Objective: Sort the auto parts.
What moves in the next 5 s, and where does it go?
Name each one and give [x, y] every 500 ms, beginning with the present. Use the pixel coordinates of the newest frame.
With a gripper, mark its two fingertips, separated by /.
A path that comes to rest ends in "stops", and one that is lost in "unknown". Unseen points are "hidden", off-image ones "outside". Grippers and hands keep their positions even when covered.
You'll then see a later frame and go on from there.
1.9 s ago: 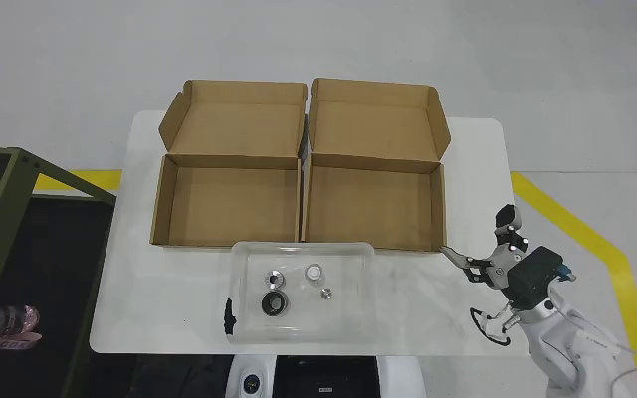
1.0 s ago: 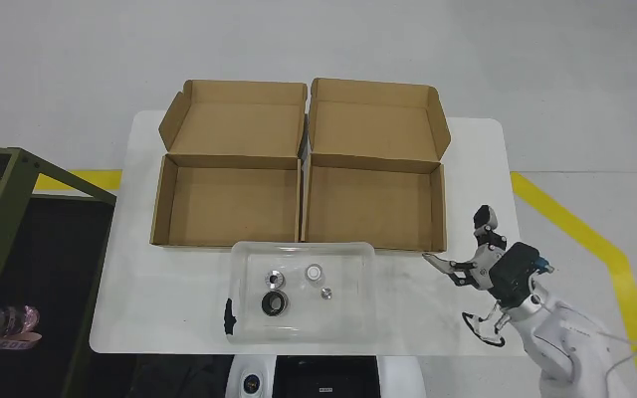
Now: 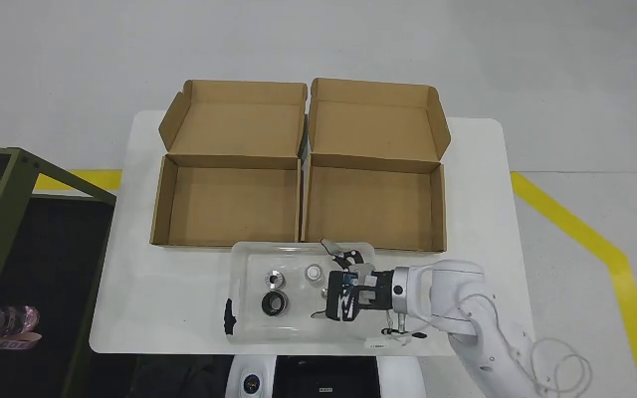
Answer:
small white bottle: [315, 275] [315, 275] [315, 275] [312, 276] [313, 262] [317, 237] [321, 213] [336, 186] [332, 188] stops
robot's right gripper: [314, 319]/[321, 243] [306, 325]/[311, 252] [304, 305]/[311, 254] [303, 283]/[305, 265] [295, 280]/[298, 259] [299, 259]/[304, 236] [312, 221]/[320, 200] [327, 189]/[336, 173] [323, 190]/[332, 177] [321, 192]/[331, 177] [313, 213]/[343, 158]

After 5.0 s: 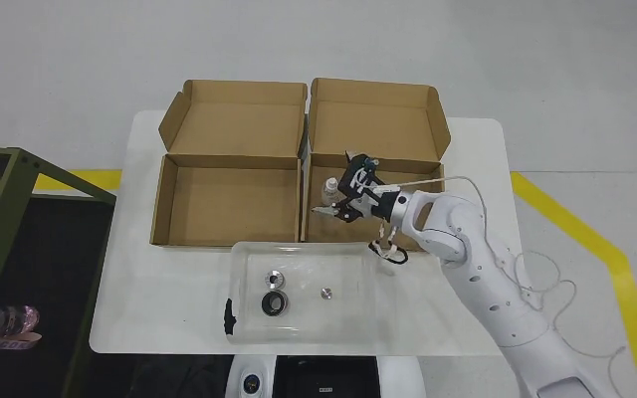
small silver metal part: [326, 294] [326, 294] hidden hidden hidden hidden hidden [312, 264] [322, 248] [339, 222] [356, 207]
robot's right gripper: [313, 213]/[343, 158] [309, 268]/[332, 194] [306, 312]/[318, 235] [313, 324]/[318, 253] [321, 326]/[323, 258] [321, 315]/[322, 268] [320, 294]/[320, 285] [306, 275]/[307, 265] [310, 250]/[313, 241] [329, 224]/[333, 215] [348, 207]/[353, 198]

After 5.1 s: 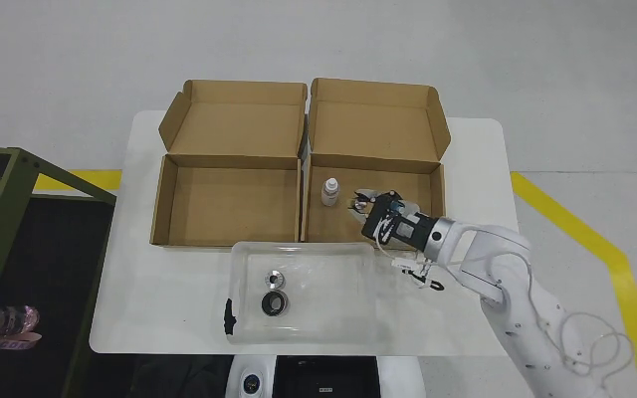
robot's right gripper: [350, 205]/[354, 196] [351, 197]/[355, 189] [346, 201]/[349, 194] [344, 204]/[348, 195] [343, 204]/[355, 179] [339, 224]/[352, 191] [300, 279]/[304, 243] [279, 292]/[279, 260] [278, 286]/[279, 258] [280, 289]/[281, 261] [273, 291]/[273, 262]

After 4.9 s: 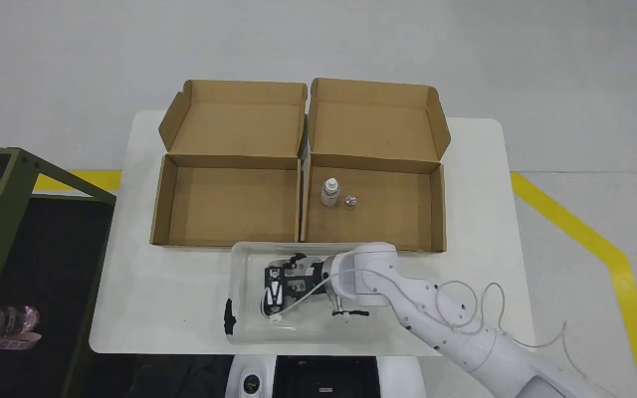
silver metal bushing: hidden hidden hidden [271, 267] [272, 249] [273, 228] [264, 208] hidden hidden hidden hidden
robot's right gripper: [275, 291]/[275, 262] [270, 292]/[270, 264] [266, 283]/[266, 265] [263, 278]/[265, 257] [266, 263]/[270, 240] [260, 237]/[265, 215] [252, 214]/[259, 195] [255, 203]/[261, 186] [257, 195]/[263, 179] [267, 197]/[272, 182] [255, 207]/[269, 164]

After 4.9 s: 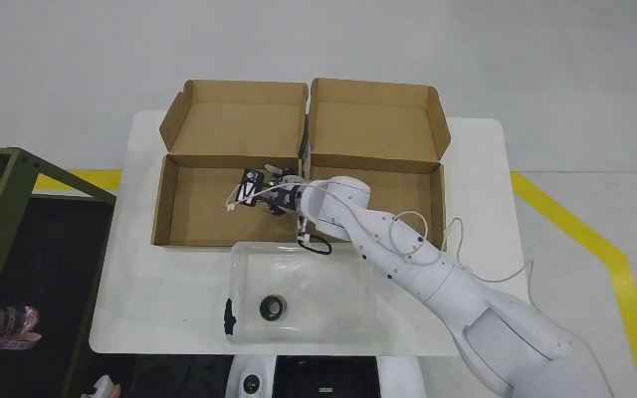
black ring bearing: [273, 307] [273, 307] [273, 307] [273, 307] hidden hidden hidden hidden hidden [260, 283] [259, 269]
robot's right gripper: [259, 206]/[272, 166] [241, 224]/[252, 173] [247, 274]/[252, 216] [256, 313]/[255, 256] [265, 326]/[261, 275] [271, 327]/[267, 279] [271, 323]/[267, 277] [270, 317]/[267, 272] [262, 309]/[261, 282] [256, 302]/[255, 273] [253, 283]/[255, 251]

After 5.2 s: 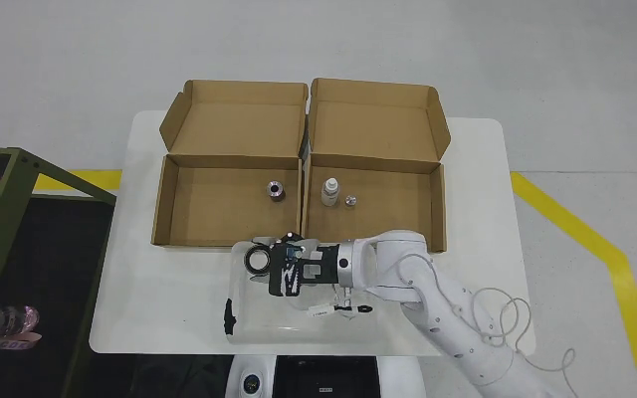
black ring bearing: [259, 260] [258, 231] [257, 207] hidden hidden hidden hidden hidden [275, 216] stops
robot's right gripper: [252, 276]/[255, 243] [249, 247]/[255, 216] [250, 221]/[257, 193] [255, 221]/[261, 195] [262, 226]/[267, 201] [264, 229]/[269, 201] [252, 225]/[261, 183] [252, 223]/[265, 166] [290, 228]/[317, 161] [345, 232]/[392, 164] [395, 218]/[454, 169]

